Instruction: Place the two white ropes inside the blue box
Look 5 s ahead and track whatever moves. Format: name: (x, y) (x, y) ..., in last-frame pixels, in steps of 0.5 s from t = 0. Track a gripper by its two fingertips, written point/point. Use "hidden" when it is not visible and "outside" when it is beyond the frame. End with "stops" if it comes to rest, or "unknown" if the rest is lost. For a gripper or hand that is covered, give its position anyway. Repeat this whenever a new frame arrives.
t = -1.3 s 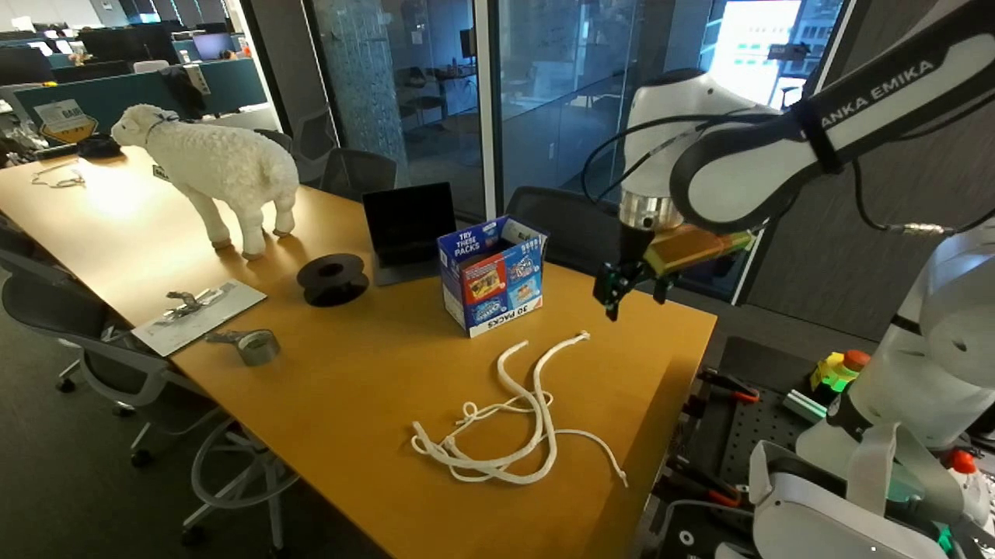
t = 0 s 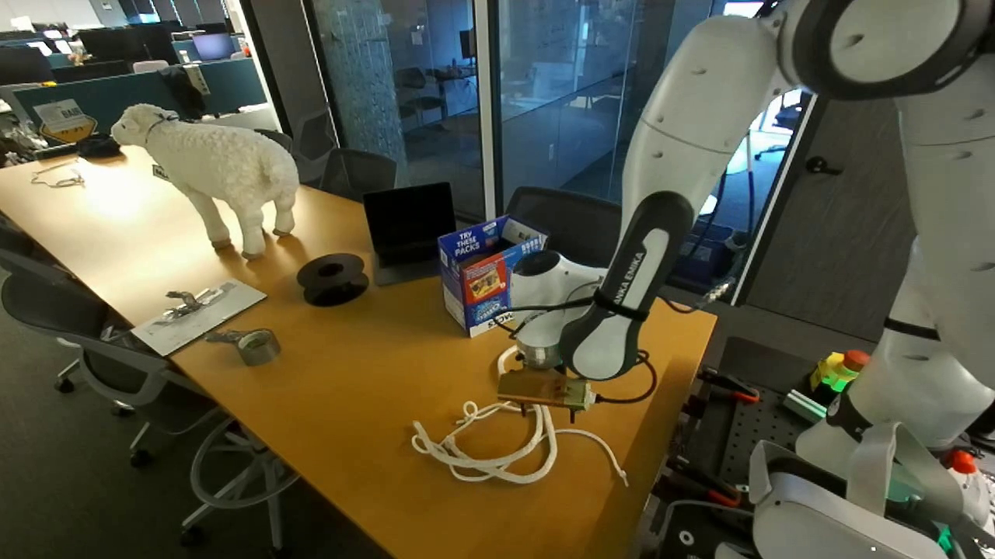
thick white rope: (510, 416) (510, 416) (510, 416) (510, 416) (509, 412) (508, 404) (507, 396) (516, 314) (517, 228) (506, 160) (500, 138)
gripper: (571, 419)/(527, 414) (553, 436)/(511, 432) (552, 416)/(512, 419) (561, 420)/(522, 429) (557, 423)/(529, 430) (545, 422)/(539, 423) (540, 382)/(536, 383) (529, 273)/(525, 272) (522, 177)/(518, 175) (510, 90)/(505, 87) (505, 73)/(500, 71)

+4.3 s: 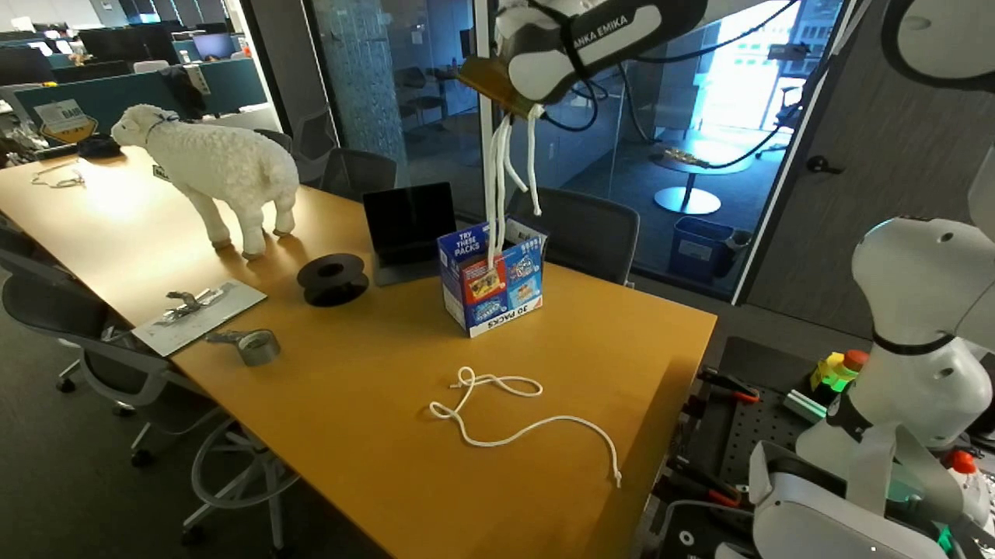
thick white rope: (508, 179) (502, 129) (496, 155) (489, 182) (483, 207) (481, 220) (479, 231) hidden hidden hidden hidden
gripper: (513, 118)/(508, 116) (508, 64)/(503, 61) (499, 104)/(495, 101) (489, 138)/(485, 136) (476, 163)/(472, 161) (469, 179)/(465, 177) (469, 187)/(463, 185) (475, 198)/(449, 189) (458, 228)/(417, 222) (468, 289)/(427, 294) (479, 327)/(446, 343)

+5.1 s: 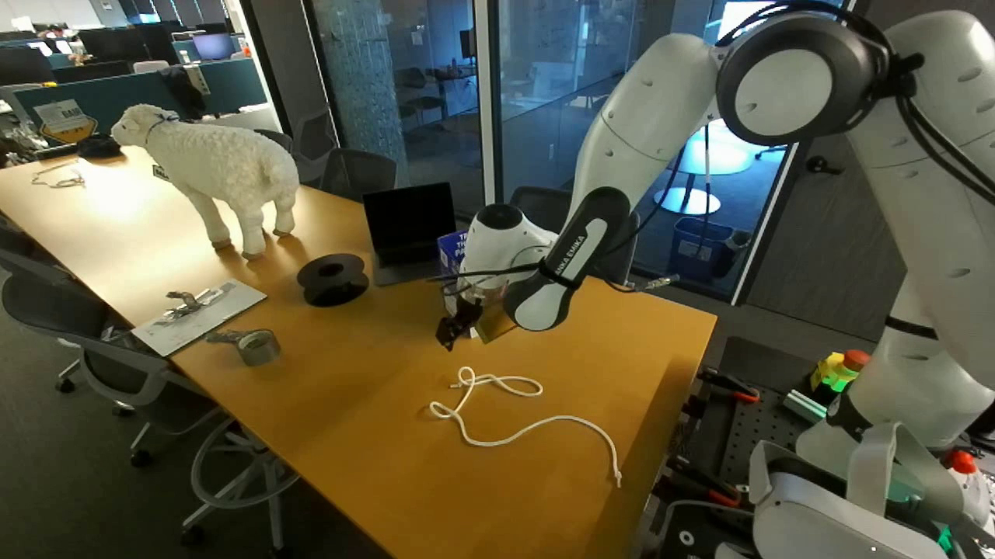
gripper: (480, 330)/(449, 347) (473, 362)/(454, 388) (478, 388)/(472, 423) (491, 384)/(494, 424) (504, 407)/(504, 450) (504, 415)/(498, 456) (500, 409)/(494, 449) (495, 409)/(491, 450) (494, 400)/(490, 441) (500, 393)/(495, 433) (510, 368)/(502, 403)

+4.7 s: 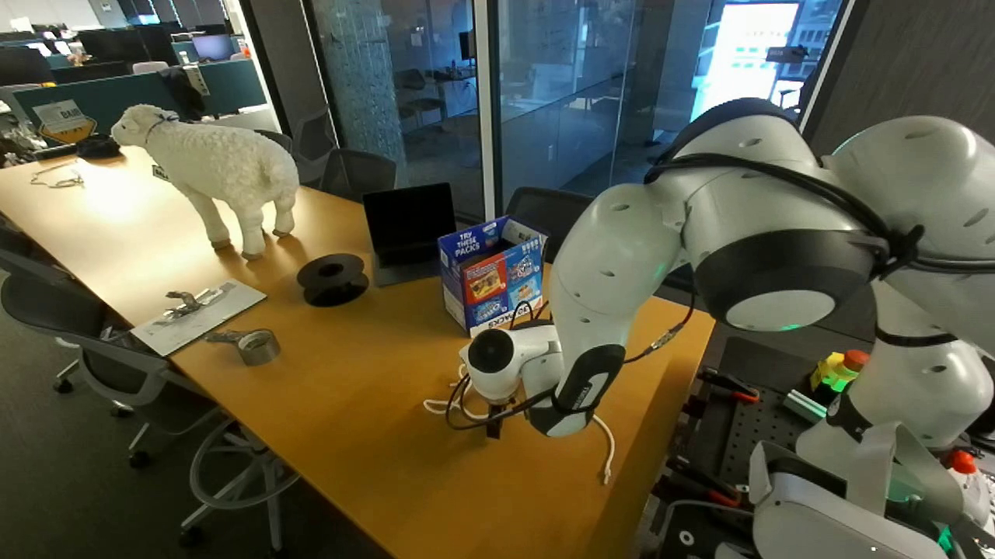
thin white rope: (510, 411) (507, 404) (504, 396) stops
gripper: (505, 384)/(499, 422) (511, 364)/(502, 399) (511, 352)/(495, 380) (504, 350)/(488, 373) (490, 345)/(479, 369) (492, 350)/(487, 375) (491, 359)/(489, 385) stops

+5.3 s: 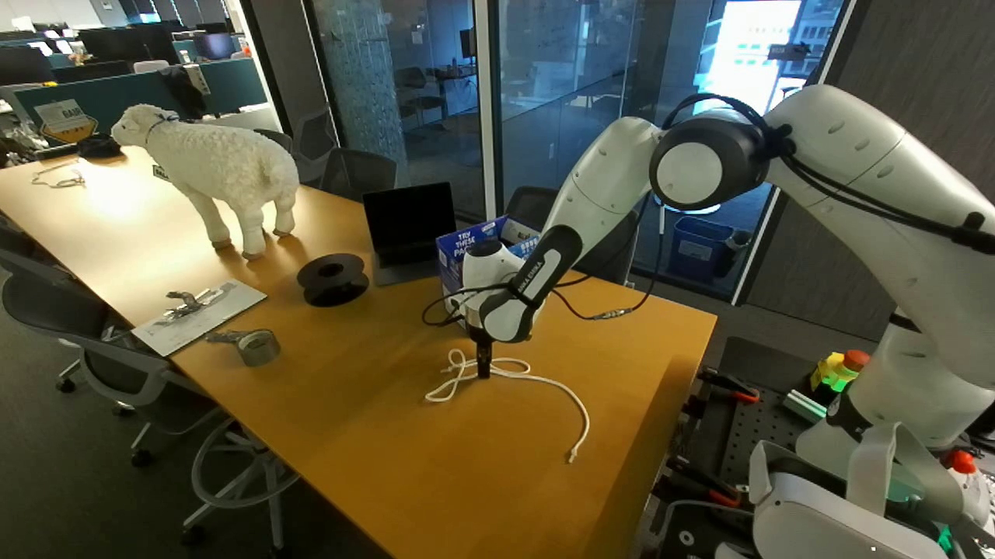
thin white rope: (502, 388) (502, 385) (494, 355) (484, 322) (475, 265) (481, 179) (490, 137) (486, 137) (481, 162) (480, 195) (478, 216)
gripper: (485, 361)/(485, 378) (484, 367)/(484, 370) (484, 365)/(484, 369) (479, 309)/(477, 312) (469, 225)/(467, 229) (484, 127)/(480, 131) (492, 74)/(487, 78) (489, 68)/(484, 71) (483, 108)/(479, 111) (482, 152)/(478, 155) (482, 177)/(478, 180)

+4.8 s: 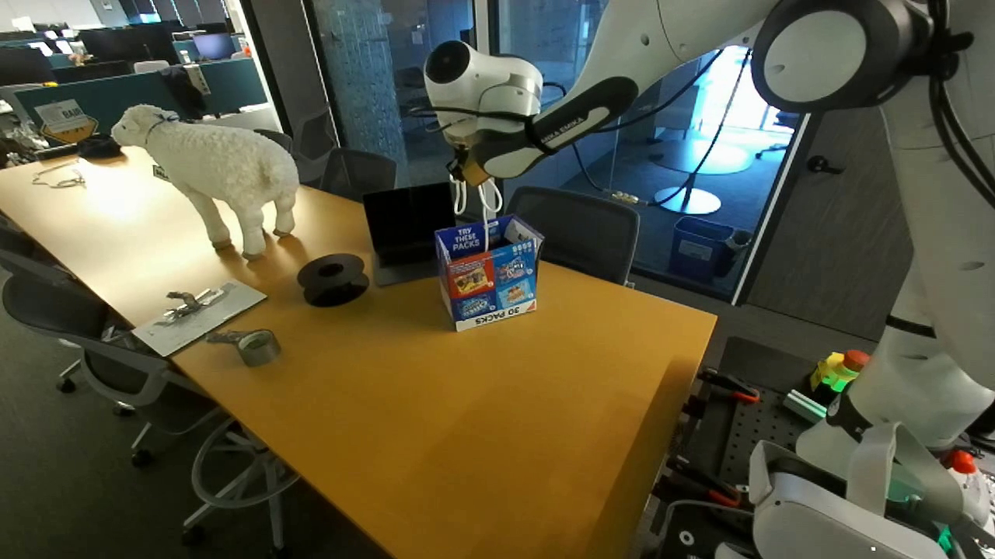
thin white rope: (479, 211) (476, 223) (477, 241) (477, 256) hidden hidden hidden hidden hidden hidden hidden
gripper: (482, 170)/(478, 172) (481, 184)/(477, 186) (477, 194)/(473, 197) (476, 211)/(473, 214) (478, 220)/(475, 223) (478, 222)/(474, 225) (480, 229)/(475, 233) (479, 230)/(462, 248) (468, 197)/(445, 224) (485, 179)/(461, 209) (548, 203)/(522, 230)

